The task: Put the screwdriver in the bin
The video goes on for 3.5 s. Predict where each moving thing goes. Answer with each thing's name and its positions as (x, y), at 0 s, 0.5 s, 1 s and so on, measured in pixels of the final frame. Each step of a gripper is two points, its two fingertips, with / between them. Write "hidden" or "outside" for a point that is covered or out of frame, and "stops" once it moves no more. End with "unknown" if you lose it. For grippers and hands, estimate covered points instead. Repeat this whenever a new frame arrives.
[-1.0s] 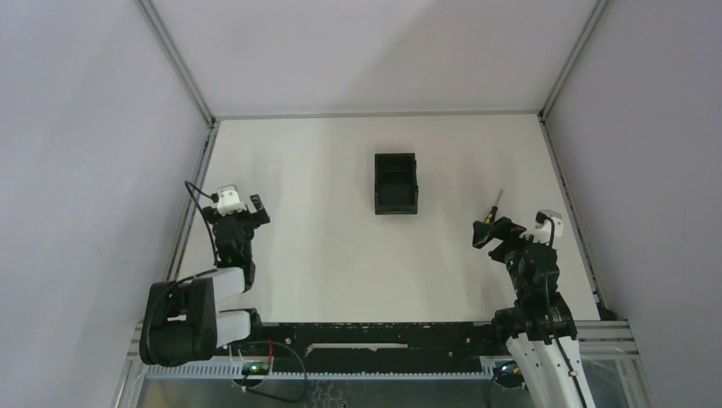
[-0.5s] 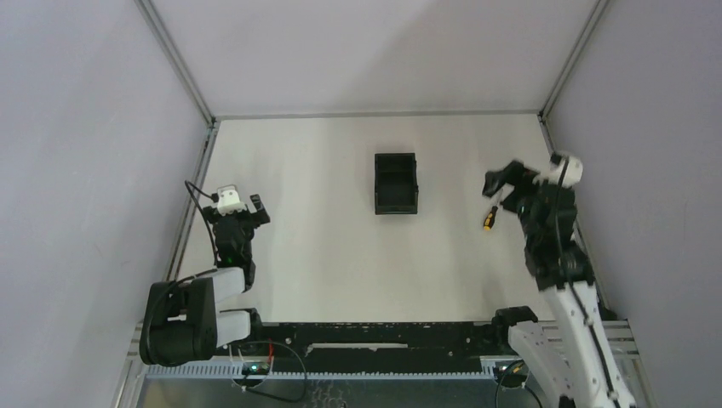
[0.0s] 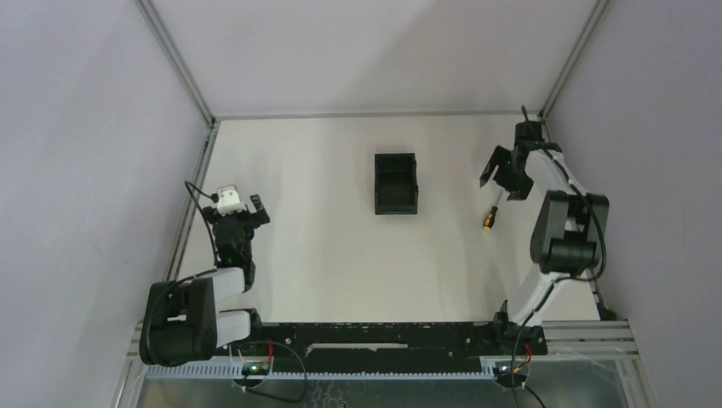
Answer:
yellow and black screwdriver: (493, 211) (490, 207) (500, 164) (410, 162) (393, 176) (397, 189) stops
right gripper: (481, 185)/(509, 200) (486, 207)/(493, 210) (495, 166)/(502, 169) (406, 161)/(413, 159) (389, 176)/(395, 173) (387, 186)/(395, 181) (414, 175)/(433, 173) (446, 221)/(465, 226)

